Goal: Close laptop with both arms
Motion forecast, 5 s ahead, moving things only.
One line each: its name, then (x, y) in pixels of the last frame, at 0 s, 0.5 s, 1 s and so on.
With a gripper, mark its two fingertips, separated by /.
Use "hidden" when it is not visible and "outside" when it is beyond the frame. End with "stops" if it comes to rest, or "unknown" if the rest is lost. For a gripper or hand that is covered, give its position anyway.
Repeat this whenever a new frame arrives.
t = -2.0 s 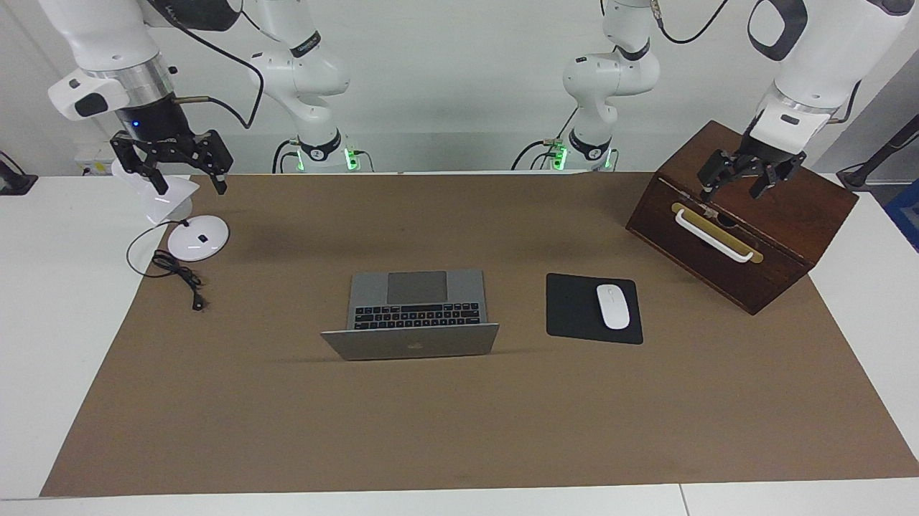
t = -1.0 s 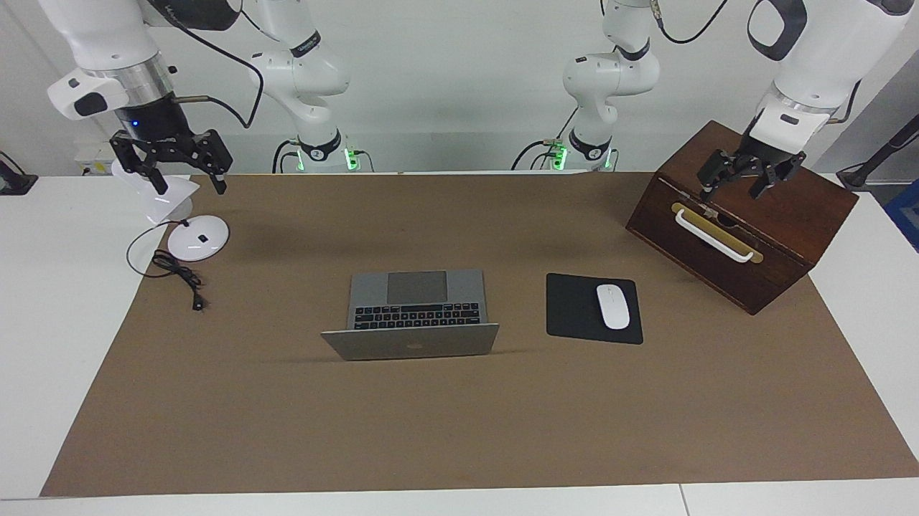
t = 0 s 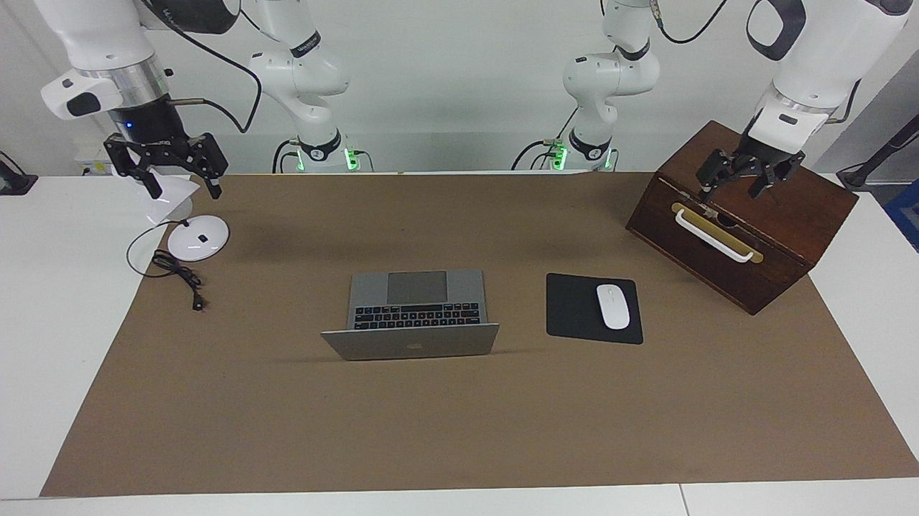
robot's left gripper: (707, 197)/(752, 193) (707, 197)/(751, 194) (723, 200)/(729, 200) (724, 201)/(724, 201) (704, 217)/(704, 217) (656, 229)/(657, 230) (605, 238)/(605, 238) (549, 243)/(549, 243) (510, 257)/(510, 258) (497, 268)/(498, 268) (488, 280)/(488, 280)
robot's right gripper: (159, 202)/(214, 202) (153, 234)/(208, 235) (134, 258)/(192, 259) (130, 280)/(189, 281) (117, 305)/(178, 305) (109, 359)/(165, 357) (143, 394)/(156, 393) (164, 416)/(165, 415) (274, 424)/(275, 423) (312, 413)/(313, 413) (349, 402)/(349, 402)

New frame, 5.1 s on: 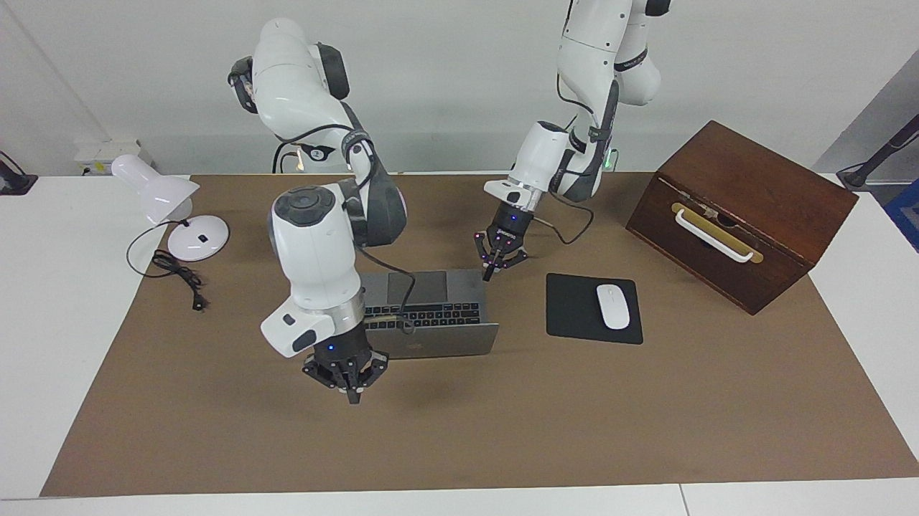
robot's right gripper: (354, 400)/(355, 400) (396, 384)/(396, 384) (413, 376)/(414, 376) (423, 355)/(424, 355) (425, 327)/(426, 327) (421, 317)/(421, 317) (418, 304)/(419, 304) (418, 307)/(419, 307) stops

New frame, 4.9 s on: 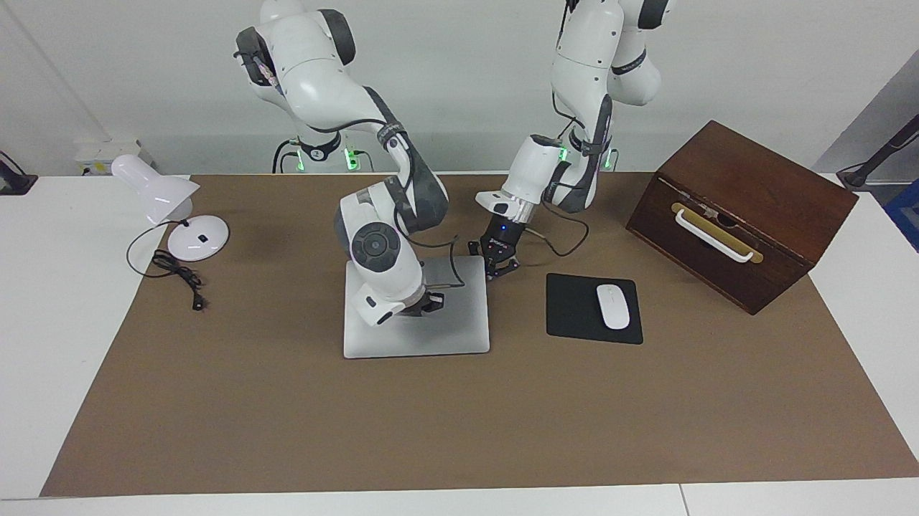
robot's left gripper: (479, 288)/(479, 288) (479, 288)/(479, 288) (479, 288)/(479, 288) (479, 288)/(480, 288) (482, 286)/(482, 286) (492, 276)/(493, 276) (514, 246)/(515, 246) (532, 237)/(532, 237) (581, 220)/(592, 222) (605, 209)/(650, 212) (656, 206)/(701, 204)
robot's right gripper: (419, 313)/(419, 313) (395, 304)/(395, 304) (318, 290)/(318, 290) (228, 257)/(272, 255) (160, 202)/(217, 202) (189, 207)/(243, 206) (236, 193)/(291, 189) (219, 185)/(275, 182) (220, 181)/(275, 178) (209, 183)/(264, 181) (209, 184)/(263, 183)

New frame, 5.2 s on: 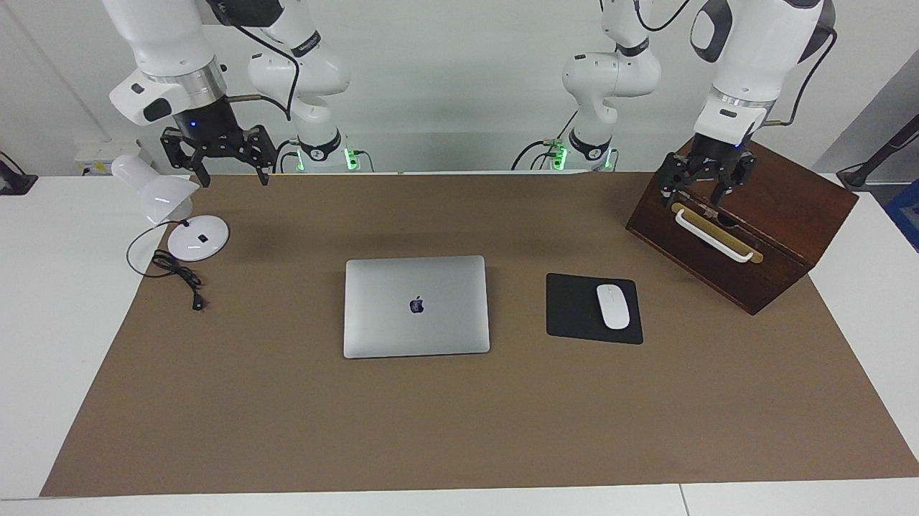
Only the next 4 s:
robot's left gripper: (669, 205)/(714, 202) (703, 192)/(749, 186) (714, 191)/(757, 184) (706, 204)/(750, 201) stops

